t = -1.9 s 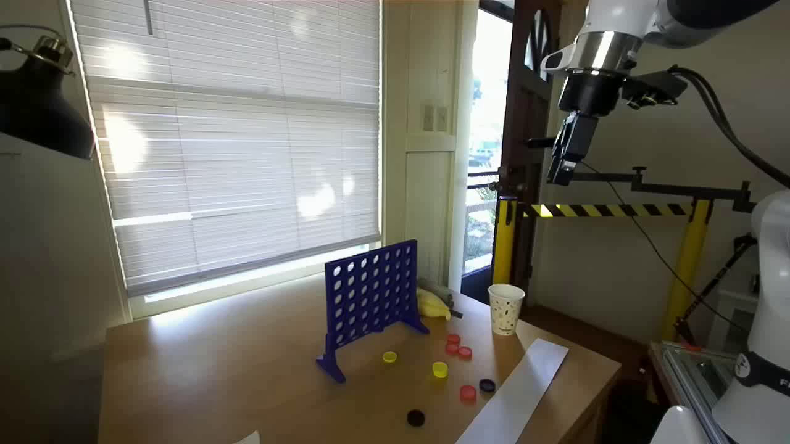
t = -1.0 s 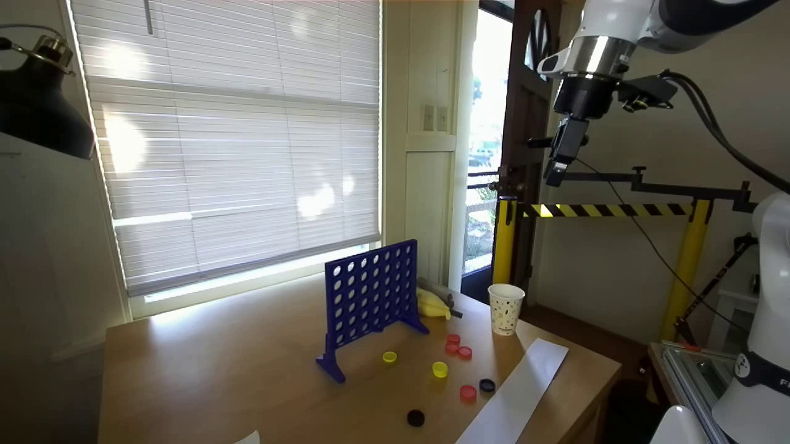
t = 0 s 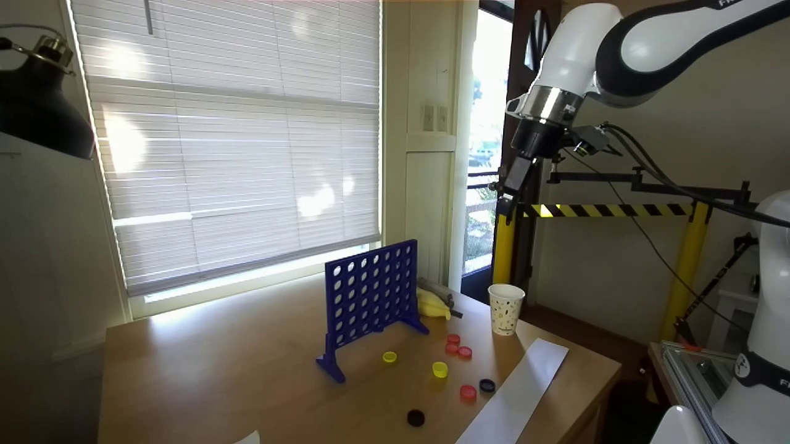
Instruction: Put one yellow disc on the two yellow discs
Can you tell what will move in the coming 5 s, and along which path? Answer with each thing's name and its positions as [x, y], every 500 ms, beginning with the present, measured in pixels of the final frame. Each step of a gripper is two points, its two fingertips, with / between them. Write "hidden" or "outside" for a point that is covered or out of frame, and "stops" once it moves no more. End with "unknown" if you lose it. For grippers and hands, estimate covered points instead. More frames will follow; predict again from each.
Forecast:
gripper: [507, 208]/[500, 213] [507, 211]/[500, 216] [501, 231]/[496, 232] [486, 243]/[487, 244] [476, 262]/[472, 269] [474, 287]/[463, 299] [474, 289]/[462, 301] [466, 295]/[457, 310] [453, 302]/[446, 321] [436, 309]/[430, 330] [426, 319]/[416, 340]

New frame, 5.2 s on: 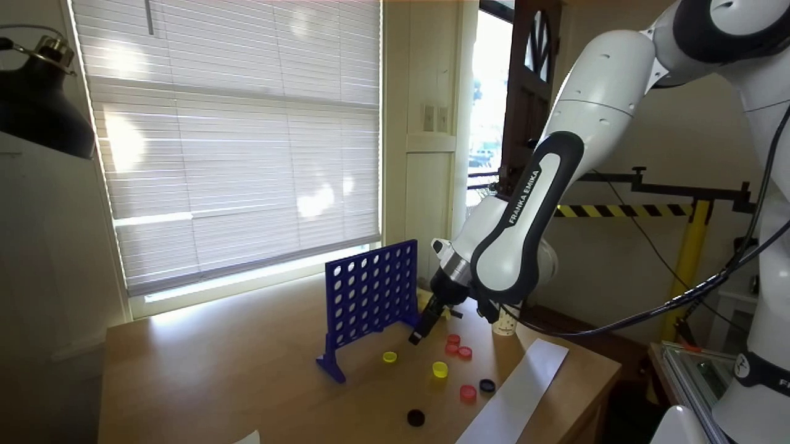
yellow disc: [390, 356] [390, 356] [390, 356] [390, 356] [390, 356] [390, 356] [390, 356] [388, 359] [397, 361] [408, 364] [423, 370]
gripper: [424, 321]/[413, 341] [415, 327]/[402, 346] [409, 335]/[395, 354] [403, 339]/[389, 358] [398, 341]/[383, 361] [395, 343]/[380, 363] [392, 348]/[379, 367] [388, 352]/[379, 365] [387, 354]/[381, 362] [405, 357]/[401, 367] [420, 362]/[417, 372]

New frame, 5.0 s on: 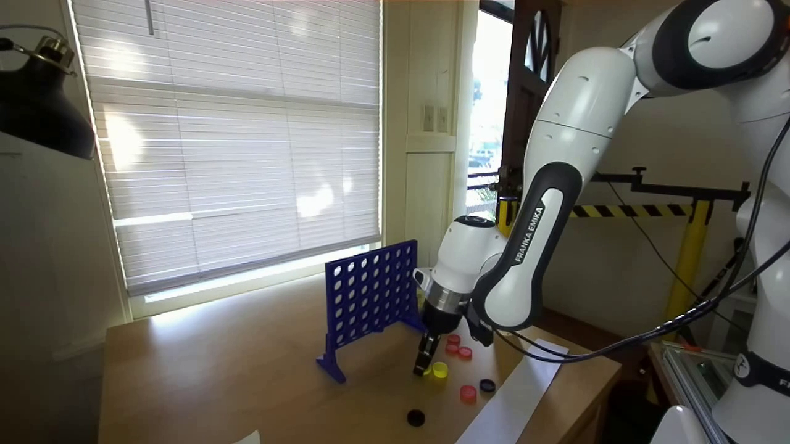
yellow disc: [423, 370] [423, 361] [430, 356] [442, 353] [446, 352] [447, 354] [451, 358] [448, 361] [445, 362] stops
gripper: [420, 362]/[417, 372] [419, 354]/[416, 364] [425, 347]/[423, 356] [439, 346]/[436, 355] [444, 345]/[441, 354] [443, 346]/[440, 355] [447, 351]/[444, 360] [445, 354]/[443, 364] [442, 356]/[439, 365] stops

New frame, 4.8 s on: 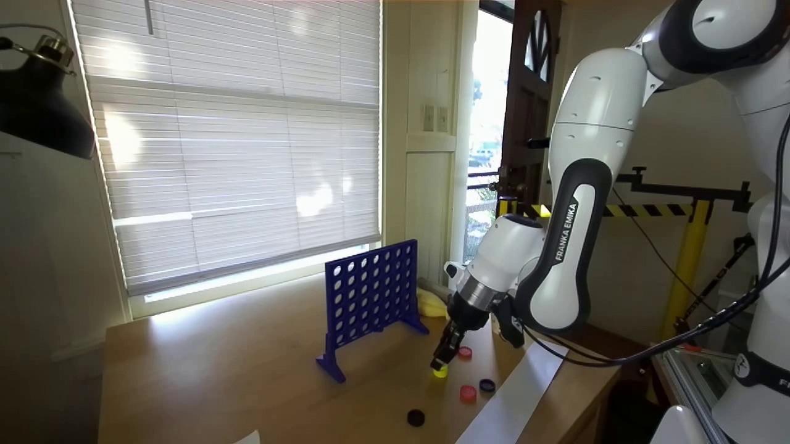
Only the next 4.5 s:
gripper: [437, 357]/[434, 367] [437, 360]/[435, 369] [436, 359]/[433, 369] [434, 359]/[431, 368] [435, 359]/[432, 368] [435, 359]/[432, 368] [435, 359]/[432, 368] [438, 352]/[432, 373] [439, 349]/[432, 373] [435, 339]/[426, 361]

